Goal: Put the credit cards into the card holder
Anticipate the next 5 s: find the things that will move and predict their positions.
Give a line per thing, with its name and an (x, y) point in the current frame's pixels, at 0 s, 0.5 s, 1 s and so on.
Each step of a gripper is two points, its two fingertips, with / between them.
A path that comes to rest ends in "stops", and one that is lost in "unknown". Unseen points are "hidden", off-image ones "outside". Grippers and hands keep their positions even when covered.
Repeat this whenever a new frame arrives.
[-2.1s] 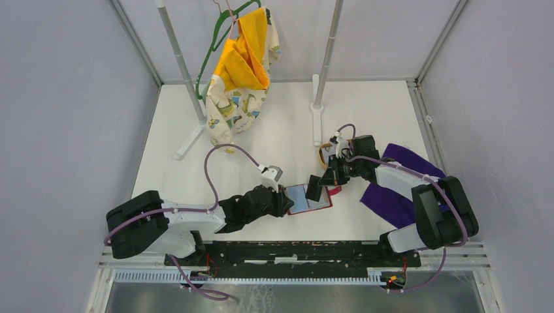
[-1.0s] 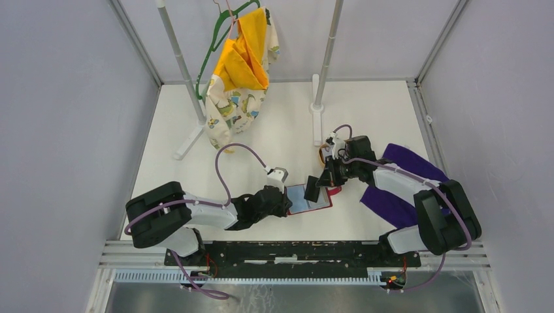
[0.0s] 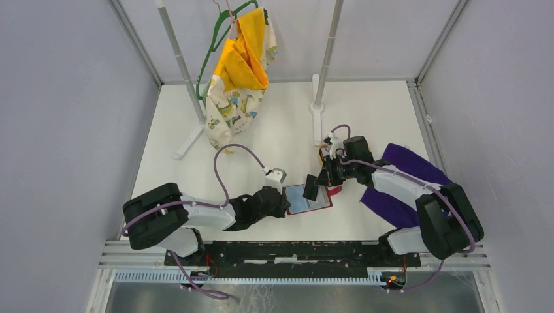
black credit card: (311, 188) (312, 189) (310, 192) (309, 195) (308, 196) (307, 196) stops
robot's right gripper: (315, 183)/(315, 183) (316, 185)/(316, 185) (314, 187)/(314, 187) (312, 190)/(312, 190) (311, 191)/(311, 191) (311, 192)/(311, 192) (310, 192)/(310, 192) (311, 191)/(311, 191) (311, 192)/(311, 192) (308, 192)/(308, 192) (304, 192)/(306, 191)

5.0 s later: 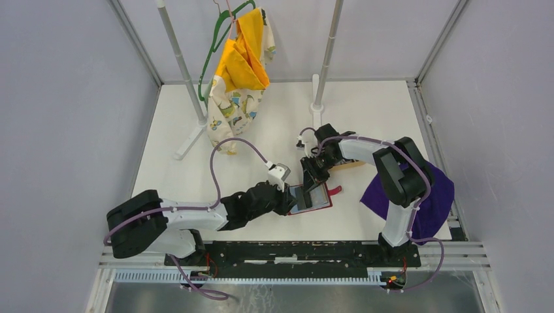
robot's left gripper: (295, 198)/(297, 200) (323, 198)/(324, 198) (315, 196)/(317, 196) (314, 194)/(317, 195) (308, 194)/(312, 195) (304, 196)/(309, 198) (280, 195)/(289, 200) (280, 199)/(287, 203) (283, 198)/(290, 200) (289, 196)/(293, 197) (288, 197)/(294, 197)
robot's right gripper: (303, 192)/(306, 191) (302, 191)/(305, 191) (302, 191)/(305, 190) (302, 190)/(306, 188) (304, 185)/(309, 182) (309, 177)/(313, 171) (307, 181)/(306, 177) (308, 189)/(308, 188) stops

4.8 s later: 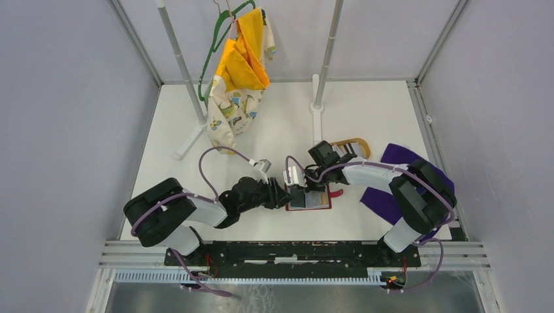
robot's left gripper: (288, 196)/(293, 197) (290, 199)/(295, 199) (294, 198)/(298, 199) (296, 196)/(300, 197) (297, 196)/(302, 197) (293, 196)/(299, 196) (291, 199)/(297, 199) (292, 200)/(298, 200) (296, 199)/(301, 199) (300, 198)/(304, 198) (306, 196)/(311, 196)
robot's right gripper: (304, 191)/(304, 189) (304, 191)/(304, 189) (305, 191)/(304, 188) (307, 193)/(306, 188) (308, 192)/(307, 188) (307, 195)/(306, 192) (306, 194)/(306, 192) (307, 194)/(306, 192) (307, 194)/(306, 192) (307, 196)/(306, 191) (316, 180)/(316, 173)

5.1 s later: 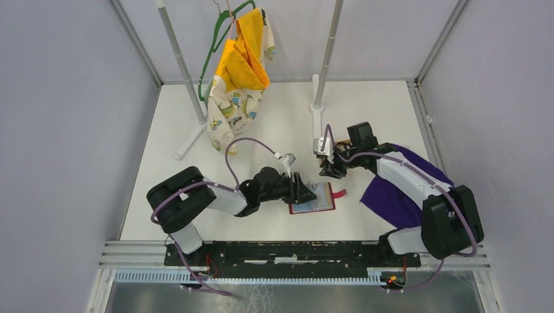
silver credit card: hidden (332, 156) (332, 156) (331, 156) (328, 158) (325, 161) (322, 163) (320, 163) (319, 161) (317, 159) (314, 158)
oval wooden tray: (345, 154) (345, 154) (345, 154) (344, 154) (341, 157) (337, 160) stops
robot's left gripper: (310, 196)/(316, 197) (314, 197)/(321, 200) (284, 180)/(298, 189) (273, 188)/(287, 196) (273, 189)/(287, 197) (273, 192)/(288, 199) (275, 191)/(289, 198) (275, 191)/(289, 198) (275, 190)/(289, 198) (279, 189)/(292, 197) (286, 185)/(297, 192)
robot's right gripper: (319, 174)/(320, 167) (332, 160)/(344, 138) (330, 150)/(341, 141) (329, 156)/(337, 151) (323, 160)/(327, 158) (320, 162)/(323, 161) (317, 168)/(321, 166) (319, 165)/(321, 164) (322, 164)/(324, 163) (331, 155)/(331, 155) (321, 157)/(321, 157)

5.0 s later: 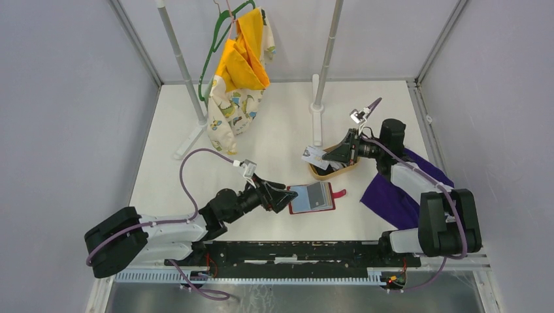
silver credit card: (315, 157) (303, 173) (304, 181) (303, 189) (298, 189) (294, 189) (291, 186) (292, 190) (299, 200) (299, 199) (300, 196)
robot's left gripper: (286, 185)/(296, 192) (295, 172)/(302, 177) (299, 175)/(299, 175) (300, 190)/(300, 190) (291, 190)/(298, 203) (289, 185)/(294, 192) (292, 185)/(292, 185) (289, 193)/(289, 193) (298, 201)/(298, 201) (296, 200)/(296, 200) (299, 195)/(299, 195)
robot's right gripper: (323, 156)/(323, 156) (308, 171)/(308, 171) (307, 177)/(305, 168) (305, 198)/(304, 195) (303, 197)/(303, 197) (299, 196)/(299, 196) (302, 196)/(300, 190) (316, 193)/(316, 188) (324, 194)/(324, 190) stops

